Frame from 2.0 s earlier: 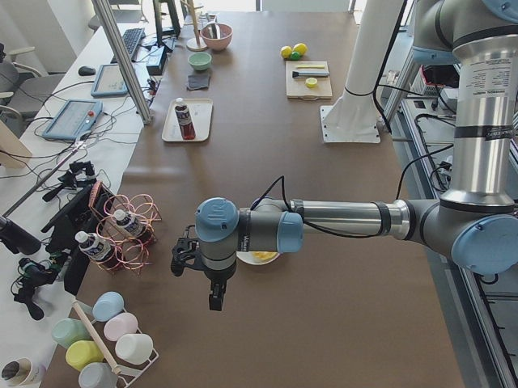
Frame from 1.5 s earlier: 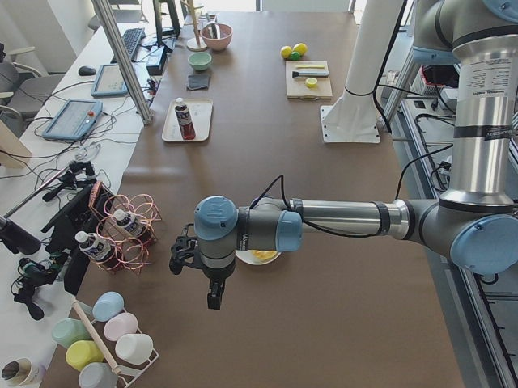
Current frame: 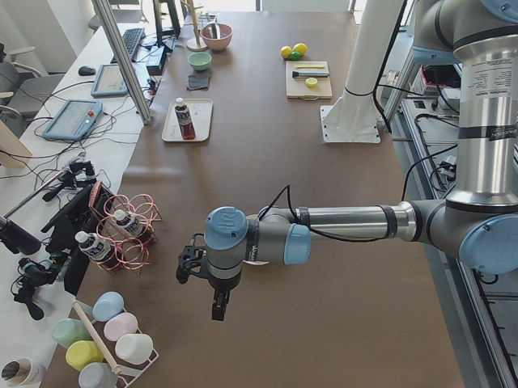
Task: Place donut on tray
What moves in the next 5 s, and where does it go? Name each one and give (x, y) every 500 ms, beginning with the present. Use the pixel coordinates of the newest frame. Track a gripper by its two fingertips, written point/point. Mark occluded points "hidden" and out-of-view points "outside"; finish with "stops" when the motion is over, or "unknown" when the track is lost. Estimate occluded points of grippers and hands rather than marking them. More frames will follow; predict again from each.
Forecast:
robot's left gripper: (220, 314)/(227, 283) (220, 313)/(227, 281) (220, 312)/(227, 281) (219, 311)/(226, 279) (218, 310)/(225, 279) (220, 295)/(226, 264) (227, 265)/(231, 238) (239, 261)/(243, 235) (243, 275)/(249, 250) (241, 273)/(248, 251) (238, 267)/(242, 252)

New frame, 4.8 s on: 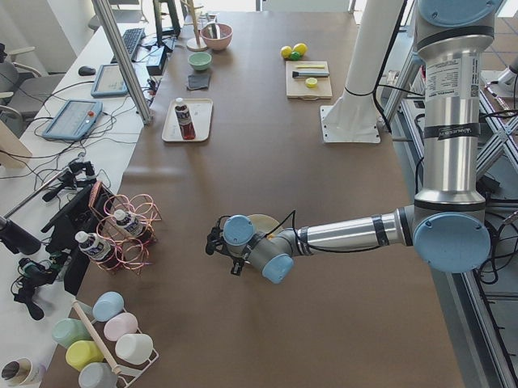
cream round plate: (259, 240) (259, 240) (257, 238) (255, 235) (251, 228) (242, 210) (236, 180) (230, 150) (241, 126) (255, 104) (253, 97)
golden donut: hidden hidden hidden hidden (251, 220) (242, 203) hidden hidden hidden (252, 102) (251, 95)
robot's left gripper: (239, 271)/(244, 251) (237, 267)/(242, 252) (238, 266)/(243, 253) (240, 264)/(244, 253) (241, 256)/(241, 255) (233, 237)/(233, 236) (224, 202)/(224, 201) (236, 162)/(236, 162) (249, 138)/(249, 137) (262, 118)/(262, 118) (261, 110)/(261, 110)
robot's right gripper: (264, 2)/outside (264, 2)/outside (264, 2)/outside (264, 2)/outside (264, 2)/outside (263, 2)/outside (259, 0)/outside (254, 2)/outside (238, 13)/(239, 10) (232, 28)/(232, 26) (232, 51)/(235, 50)

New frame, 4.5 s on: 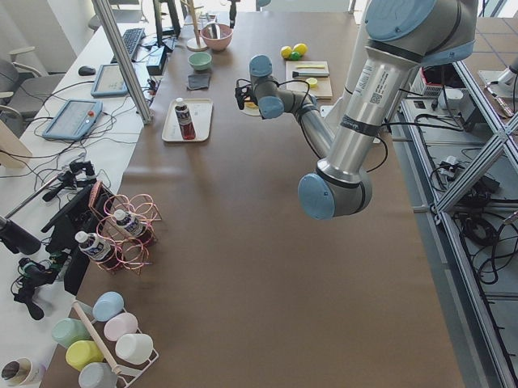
cream round plate: (255, 104) (253, 98) (248, 92) (247, 91) (247, 92) (248, 92) (248, 92) (248, 92) (245, 91) (242, 89) (237, 84)
golden donut: (253, 102) (251, 95) (247, 91) (246, 90) (246, 91) (246, 92) (246, 92) (246, 92) (242, 91) (237, 89) (231, 84)
robot's left gripper: (261, 119)/(261, 118) (262, 111)/(261, 110) (257, 103)/(256, 102) (257, 106)/(257, 105) (257, 106)/(257, 106) (257, 106)/(257, 105) (258, 107)/(258, 106) (258, 106)/(258, 105) (260, 110)/(257, 100) (260, 112)/(256, 95) (252, 108)/(246, 91)
robot's right gripper: (232, 28)/(233, 25) (232, 51)/(235, 49) (241, 67)/(246, 66) (246, 74)/(252, 72) (249, 78)/(255, 75) (251, 81)/(255, 78) (253, 81)/(255, 79) (254, 82)/(255, 81) (253, 79)/(254, 79) (252, 77)/(252, 77) (254, 81)/(254, 81)

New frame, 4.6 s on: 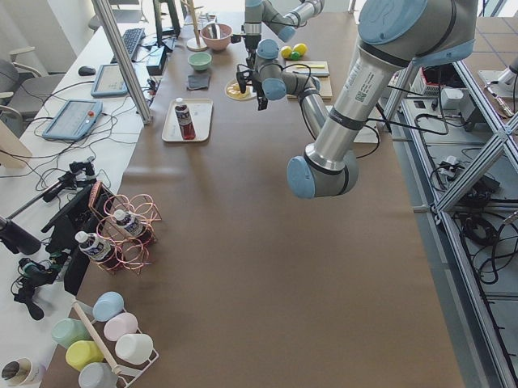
cream round plate: (241, 89) (235, 83) (229, 77) (220, 74) (205, 79) (197, 88) (190, 96) (190, 102) (189, 107) stops
golden donut: (236, 89) (229, 83) (222, 77) (212, 75) (198, 79) (189, 89) (181, 98) (181, 103) (181, 108) stops
robot's left gripper: (259, 111)/(255, 95) (249, 108)/(244, 90) (247, 114)/(241, 96) (244, 119)/(237, 101) (229, 146)/(226, 127) (202, 184)/(208, 165) (190, 218)/(202, 197) (186, 229)/(200, 207) (184, 235)/(198, 212) (183, 238)/(198, 215) (184, 241)/(199, 218)
robot's right gripper: (252, 78)/(252, 78) (254, 81)/(254, 81) (245, 72)/(246, 72) (234, 65)/(234, 65) (216, 70)/(216, 70) (203, 79)/(203, 79) (203, 91)/(203, 90) (204, 97)/(205, 97) (202, 98)/(202, 98) (199, 98)/(200, 98) (196, 99)/(200, 97)

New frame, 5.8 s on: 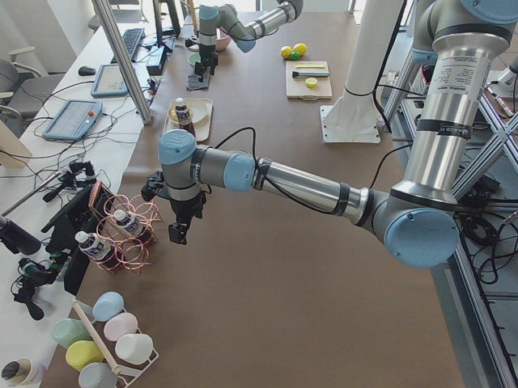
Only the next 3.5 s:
robot's left gripper: (183, 242)/(198, 219) (181, 245)/(197, 221) (180, 249)/(196, 225) (180, 256)/(196, 230) (192, 277)/(207, 250) (198, 278)/(206, 249) (202, 283)/(210, 254) (199, 285)/(209, 256)
robot's right gripper: (204, 77)/(213, 70) (221, 51)/(226, 43) (237, 30)/(237, 20) (250, 7)/outside (259, 3)/outside (266, 3)/outside stops

